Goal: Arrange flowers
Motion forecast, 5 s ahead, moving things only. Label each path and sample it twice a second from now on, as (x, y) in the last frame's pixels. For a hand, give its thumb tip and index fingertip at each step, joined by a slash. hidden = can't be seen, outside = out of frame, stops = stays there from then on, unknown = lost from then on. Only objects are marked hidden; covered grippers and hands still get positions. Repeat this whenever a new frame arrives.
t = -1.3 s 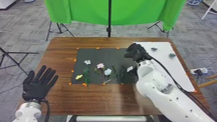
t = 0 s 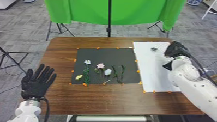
dark teal flower head: (172, 56) (126, 58) (118, 66) (119, 67) (119, 67) (119, 67) (119, 67) (119, 68) (119, 68) stops
dark blue flower head: (154, 49) (154, 49) (154, 49) (154, 49) (154, 49) (156, 49) (147, 53) (130, 65) (125, 72) (126, 72) (126, 73)
left hand: (30, 70)/(42, 65) (31, 72)/(44, 67) (32, 72)/(44, 67) (32, 72)/(44, 67) (35, 71)/(47, 66) (38, 70)/(50, 65) (38, 69)/(50, 65) (38, 69)/(50, 64) (38, 69)/(50, 64) (37, 70)/(49, 65) (35, 70)/(48, 65)
right hand: (166, 55)/(169, 54) (126, 60)/(124, 56) (119, 65)/(117, 60) (123, 60)/(121, 52) (149, 50)/(150, 43) (154, 50)/(156, 46) (147, 54)/(147, 50) (130, 66)/(129, 62) (125, 72)/(123, 68) (128, 73)/(126, 67) (130, 70)/(128, 64)

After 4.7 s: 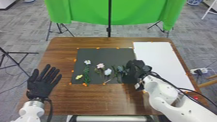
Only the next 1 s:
left hand: (36, 70)/(48, 65) (35, 70)/(47, 65) (24, 65)/(38, 59)
right hand: (129, 73)/(127, 67) (130, 69)/(129, 62) (150, 41)/(147, 32)

